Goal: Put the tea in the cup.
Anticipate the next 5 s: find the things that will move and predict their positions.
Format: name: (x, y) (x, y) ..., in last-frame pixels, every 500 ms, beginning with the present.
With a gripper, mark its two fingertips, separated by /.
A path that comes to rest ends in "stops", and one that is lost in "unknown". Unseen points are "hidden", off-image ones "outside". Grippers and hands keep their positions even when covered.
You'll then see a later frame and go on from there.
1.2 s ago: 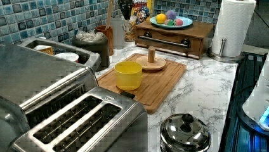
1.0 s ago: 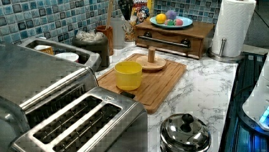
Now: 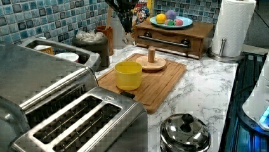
tea bag: (129, 39) (132, 69) (132, 73) stops
black robot gripper: (127, 33)/(130, 32) (134, 46)/(138, 45) (134, 51)/(141, 49) (129, 50)/(140, 45) (128, 49)/(143, 42) (126, 48)/(145, 40) (128, 49)/(146, 39) stops

